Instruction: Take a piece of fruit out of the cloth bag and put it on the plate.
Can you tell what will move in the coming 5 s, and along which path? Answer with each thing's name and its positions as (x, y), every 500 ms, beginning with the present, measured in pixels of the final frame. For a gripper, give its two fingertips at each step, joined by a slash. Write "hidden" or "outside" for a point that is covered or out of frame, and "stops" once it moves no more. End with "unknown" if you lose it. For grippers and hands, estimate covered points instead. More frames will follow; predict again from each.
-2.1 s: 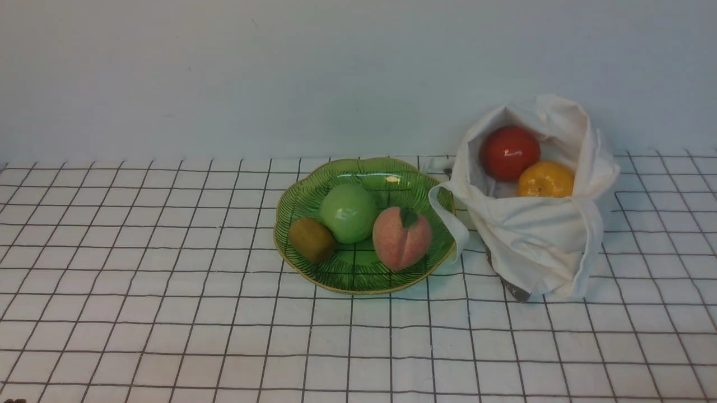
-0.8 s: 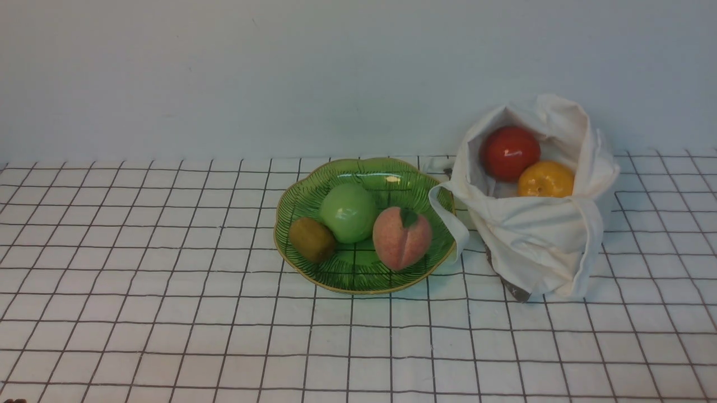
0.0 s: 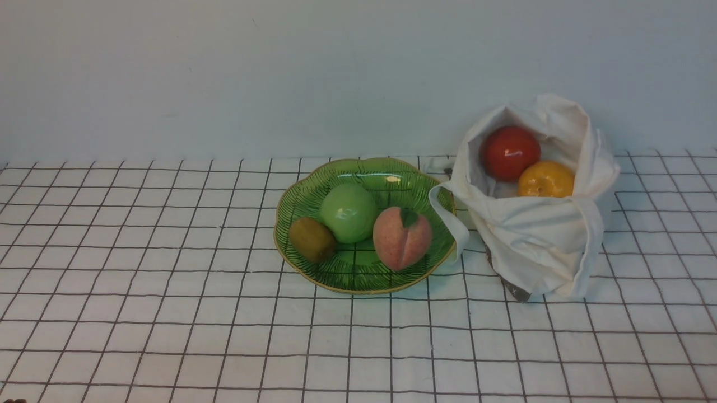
yellow-orange mango: (546, 186) (546, 186) (546, 186) (546, 186) (546, 186) (546, 187) (548, 188) (554, 187) (570, 166) (478, 147) (420, 173)
red apple: (510, 153) (510, 153) (510, 153) (510, 153) (510, 153) (511, 154) (513, 154) (516, 155) (533, 169) (547, 185) (549, 186)
white cloth bag: (536, 199) (536, 199) (536, 199) (536, 199) (536, 199) (536, 200) (538, 200) (541, 201) (550, 203) stops
robot's right gripper: outside outside outside outside (617, 167)/(622, 168) (528, 146)/(566, 147) (523, 181)/(567, 175) (534, 186)/(572, 178) (549, 149)/(591, 140) (488, 88)/(527, 89) (362, 148)/(401, 139)

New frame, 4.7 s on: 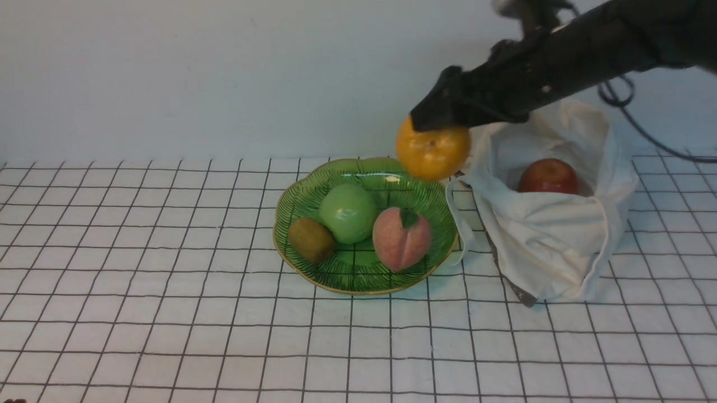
yellow-orange mango: (432, 148) (413, 186) (404, 195) (374, 177) stops
pink peach: (401, 237) (401, 249) (399, 250) stops
robot's right gripper: (419, 119)/(457, 117) (363, 150)/(406, 140) (377, 123)/(420, 105) outside outside outside outside outside outside stops

